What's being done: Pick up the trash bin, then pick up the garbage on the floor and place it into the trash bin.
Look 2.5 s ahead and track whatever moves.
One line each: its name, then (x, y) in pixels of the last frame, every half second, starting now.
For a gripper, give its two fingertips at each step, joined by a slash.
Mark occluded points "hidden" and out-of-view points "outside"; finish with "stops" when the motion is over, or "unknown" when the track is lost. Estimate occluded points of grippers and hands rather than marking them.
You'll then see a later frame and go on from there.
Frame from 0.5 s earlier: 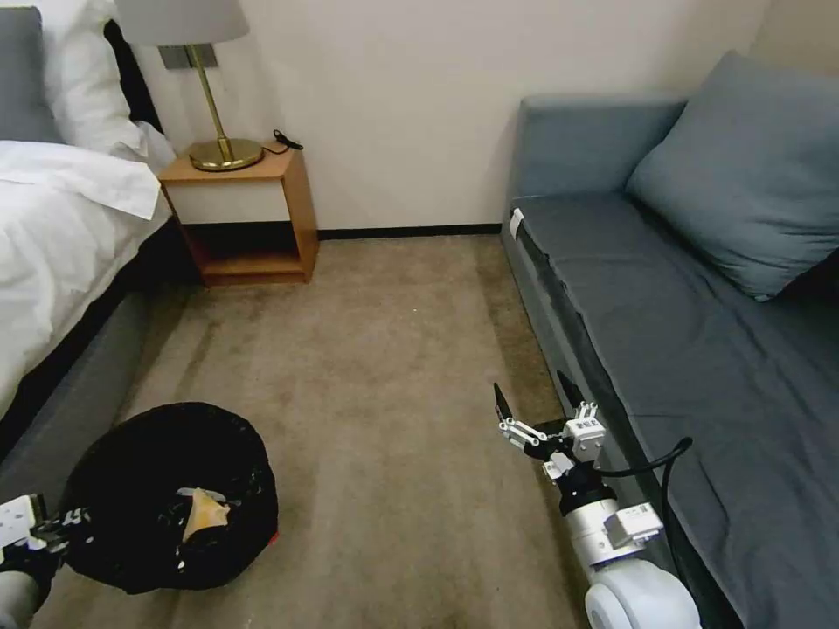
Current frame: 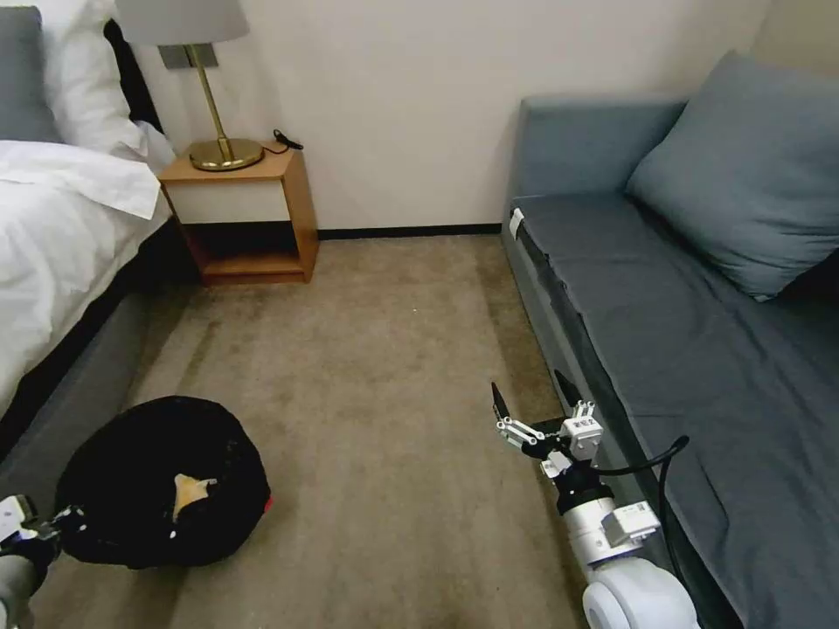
trash bin with black liner: (163, 482) (156, 488) (149, 494) stops
robot's left gripper: (84, 499)/(87, 498) (72, 513)/(83, 504) (23, 536)/(73, 500) (68, 430)/(143, 405) (186, 407)/(258, 405) (194, 402)/(265, 400)

